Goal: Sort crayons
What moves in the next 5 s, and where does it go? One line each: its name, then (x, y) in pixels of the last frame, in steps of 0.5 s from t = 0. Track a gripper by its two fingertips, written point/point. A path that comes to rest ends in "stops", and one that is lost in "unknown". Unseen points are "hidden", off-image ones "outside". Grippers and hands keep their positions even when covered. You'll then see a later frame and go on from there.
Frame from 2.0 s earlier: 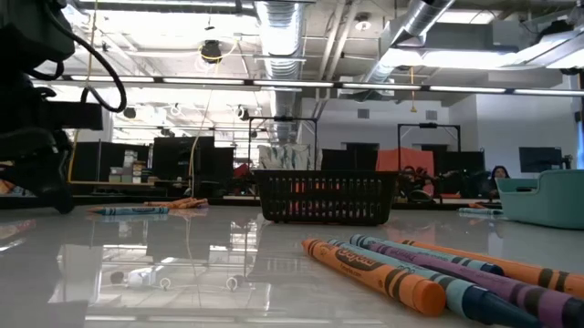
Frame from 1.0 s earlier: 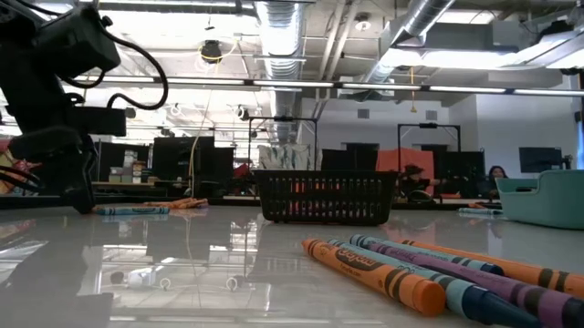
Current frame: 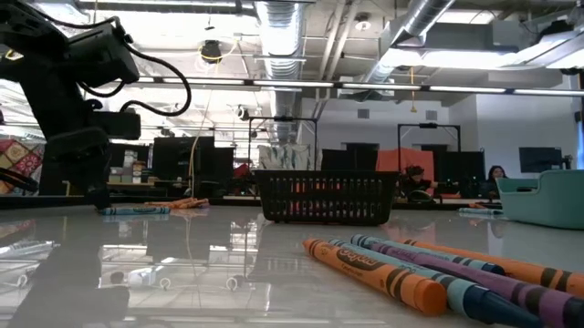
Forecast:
orange crayon: (125, 209) (181, 169) (219, 173) (258, 177) (288, 180) hidden hidden hidden hidden hidden hidden
robot's left gripper: (101, 216)/(101, 216) (161, 174)/(162, 174) (221, 146)/(221, 146) (276, 157)/(276, 157) (281, 173)/(282, 173) (286, 167)/(290, 165) (308, 138)/(309, 135) (319, 131)/(319, 127) stops
robot's right gripper: outside outside outside/(422, 3) (463, 55)/(459, 62) (485, 62)/(485, 68) (545, 32)/(540, 44) outside outside outside outside outside

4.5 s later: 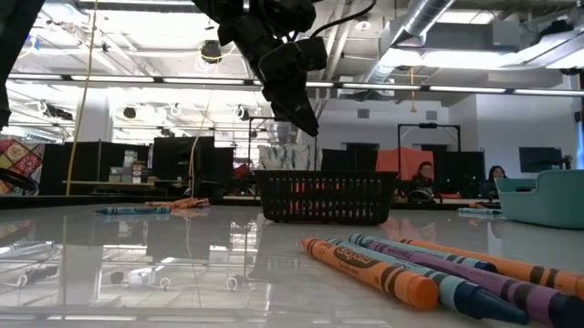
robot's right gripper: outside outside outside outside outside outside outside (578, 134)/(578, 134) (562, 139)/(563, 139) (562, 139)/(563, 139) (557, 138)/(570, 140)

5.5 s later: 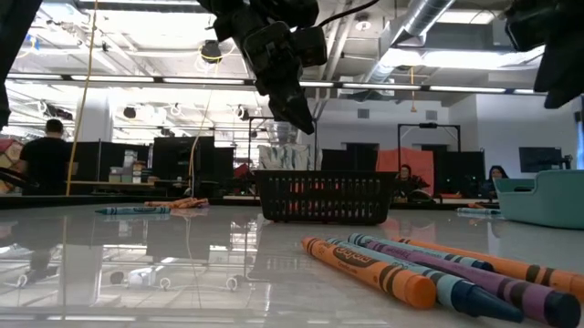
robot's left gripper: (312, 131)/(310, 121) (305, 134)/(302, 124) (305, 131)/(303, 120) (307, 129)/(303, 117) (307, 127)/(303, 115) (300, 130)/(295, 118) (298, 131)/(293, 119) (298, 131)/(294, 118) (297, 132)/(293, 120) (292, 134)/(288, 121) (292, 134)/(288, 121)
robot's right gripper: (543, 92)/(550, 105) outside outside outside outside outside outside outside (536, 112)/(536, 112) (531, 123)/(531, 123) (541, 138)/(541, 138)

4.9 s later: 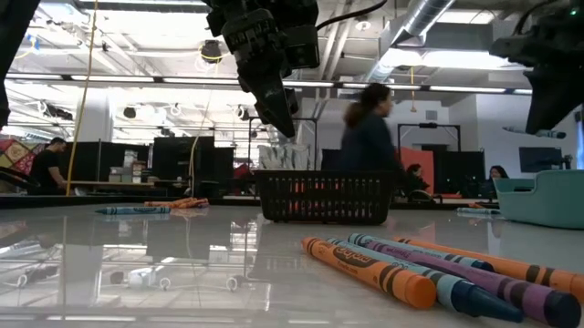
blue crayon: (535, 132) (548, 149) hidden hidden hidden hidden hidden hidden hidden hidden hidden
robot's left gripper: (292, 134)/(288, 121) (292, 134)/(288, 121) (292, 134)/(288, 121) (289, 135)/(285, 122) (269, 106)/(270, 101) (178, 133)/(178, 128) (110, 168)/(109, 164) (135, 182)/(136, 184) (143, 197)/(145, 200) (140, 206)/(143, 206) (133, 210)/(137, 211)
robot's right gripper: (535, 132)/(535, 132) (549, 153)/(549, 153) (551, 155)/(555, 156) (543, 154)/(558, 157) (478, 102)/(488, 109) outside/(416, 11) outside/(414, 10) (406, 3)/(408, 16) stops

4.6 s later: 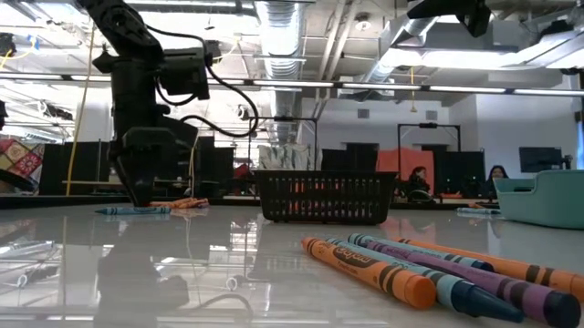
orange crayon: (166, 205) (178, 203) (190, 200) (203, 198) (209, 204) (215, 210) (215, 210) (215, 210) (225, 200) (266, 157) (287, 138)
robot's left gripper: (136, 208)/(139, 209) (132, 210)/(135, 211) (135, 210)/(135, 210) (219, 141)/(219, 141) (275, 137)/(275, 137) (239, 158)/(238, 155) (220, 199)/(218, 200) (208, 217)/(207, 217) (216, 210)/(216, 210) (273, 153)/(273, 153) (290, 132)/(290, 132)
robot's right gripper: (406, 1)/(407, 15) (406, 2)/(408, 15) (406, 2)/(408, 16) (407, 2)/(408, 16) outside/(419, 14) (416, 23)/(417, 37) stops

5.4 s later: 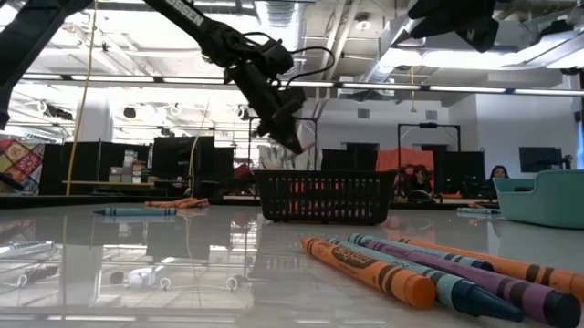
orange crayon: (298, 152) (297, 179) (297, 184) hidden hidden hidden hidden hidden hidden hidden hidden
robot's left gripper: (300, 153)/(300, 153) (299, 179)/(300, 179) (298, 180)/(300, 179) (307, 162)/(310, 160) (296, 119)/(300, 117) (274, 55)/(276, 49) (232, 50)/(229, 42) (200, 112)/(197, 108) (134, 181)/(131, 179) (125, 204)/(120, 203) (133, 217)/(128, 219)
robot's right gripper: (410, 19)/(411, 34) (416, 11)/(416, 27) (414, 14)/(415, 30) (414, 14)/(415, 30) (412, 16)/(412, 31) (404, 23)/(404, 36) (394, 35)/(395, 45) (394, 34)/(395, 44) (393, 35)/(395, 46) (393, 35)/(395, 46) (391, 40)/(393, 50)

